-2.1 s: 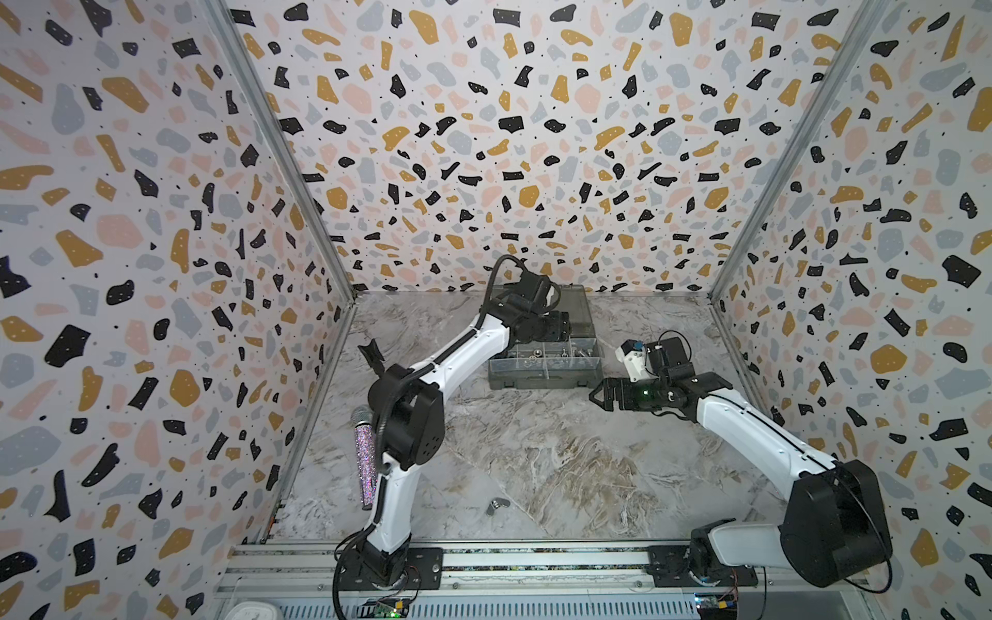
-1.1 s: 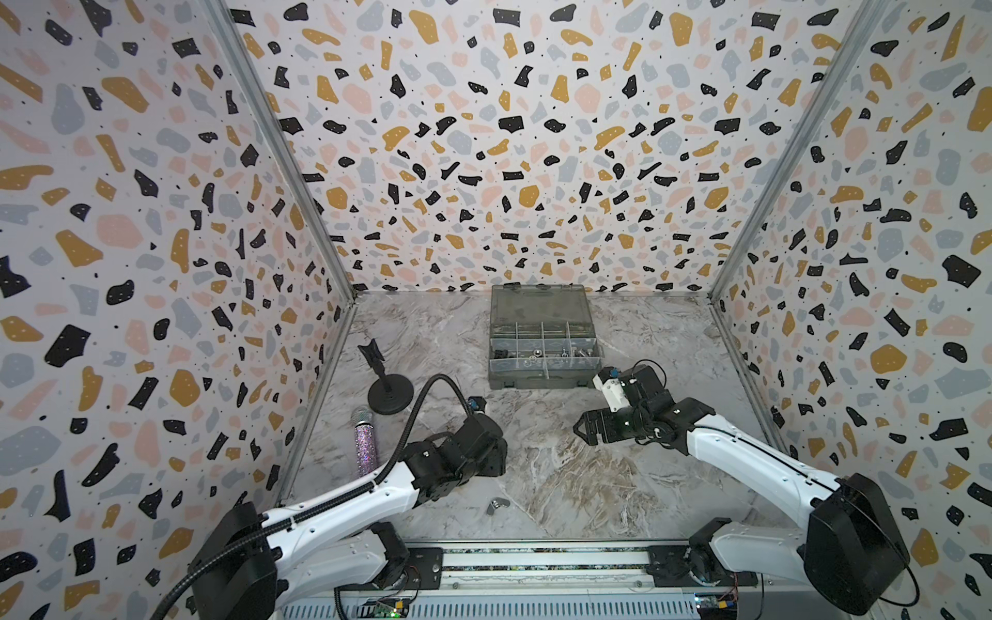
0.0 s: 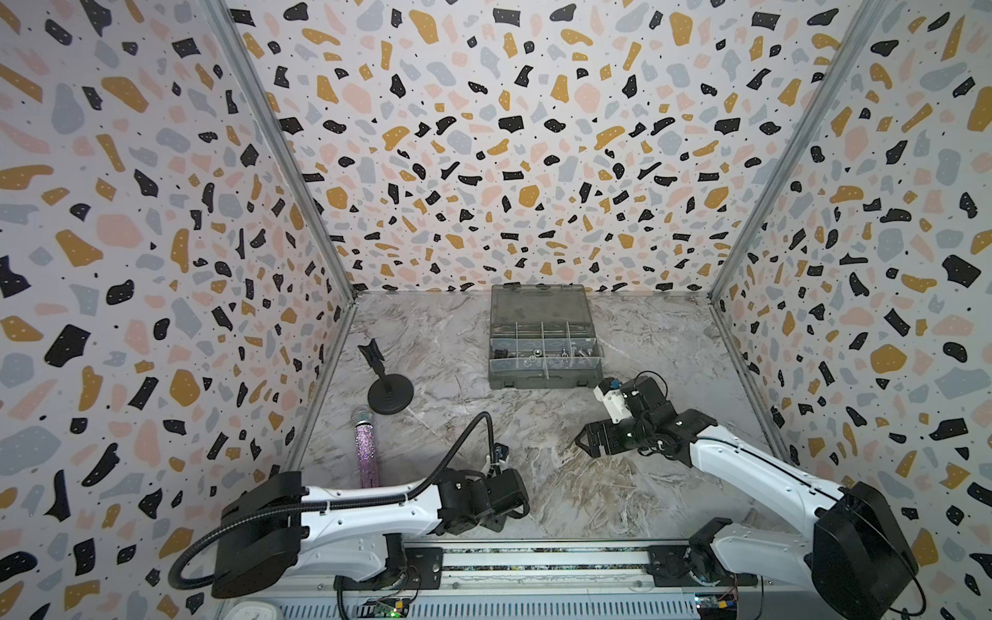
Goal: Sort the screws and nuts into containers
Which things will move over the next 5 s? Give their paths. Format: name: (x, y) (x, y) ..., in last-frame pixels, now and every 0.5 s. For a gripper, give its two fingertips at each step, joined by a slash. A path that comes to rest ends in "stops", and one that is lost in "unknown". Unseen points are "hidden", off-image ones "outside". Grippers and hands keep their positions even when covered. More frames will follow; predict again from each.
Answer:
left gripper: (505, 496)/(501, 522) (504, 498)/(497, 520) (502, 501)/(496, 515) (503, 499)/(498, 509) (521, 469)/(517, 480) (562, 374)/(559, 382) (568, 349)/(565, 357) (566, 343)/(563, 350) (564, 346)/(561, 354) (561, 343)/(558, 352) (570, 328)/(569, 347)
right gripper: (575, 439)/(577, 443) (577, 437)/(577, 442) (577, 437)/(577, 442) (578, 438)/(578, 442) (582, 431)/(584, 436) (588, 415)/(588, 420) (592, 411)/(592, 416) (595, 409)/(595, 414) (591, 382)/(591, 387) stops

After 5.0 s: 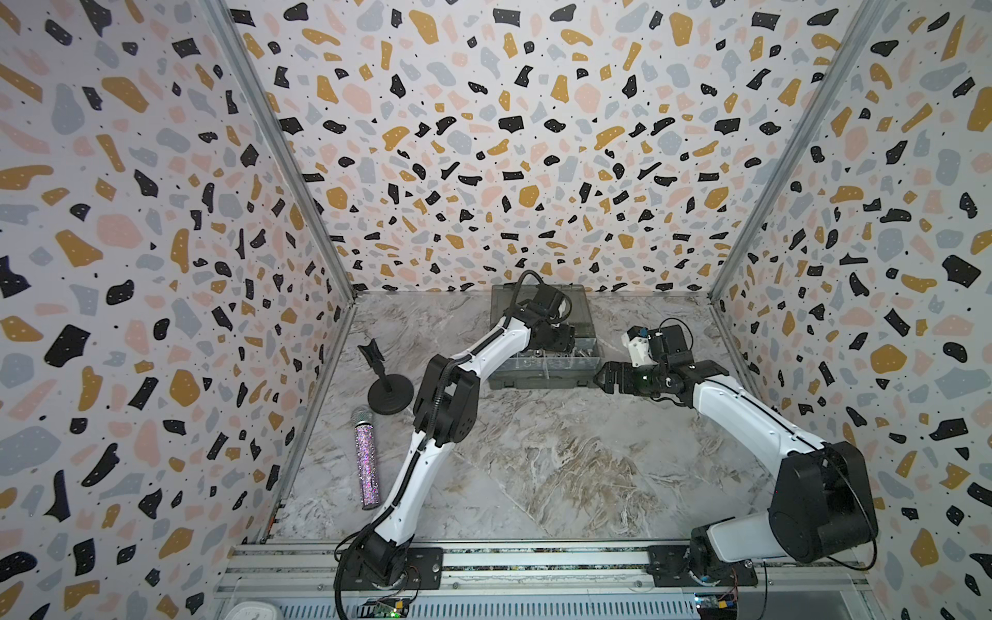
left gripper: (570, 329)/(569, 347) (544, 334)/(550, 353) (471, 370)/(498, 374) (428, 376)/(466, 376) (379, 384)/(429, 378) (360, 390)/(410, 384) (351, 401)/(396, 395) stops
right gripper: (595, 377)/(595, 381) (599, 374)/(601, 383) (612, 377)/(618, 397) (616, 374)/(621, 397) (622, 367)/(624, 392) (640, 363)/(638, 390) (648, 374)/(645, 403) stops

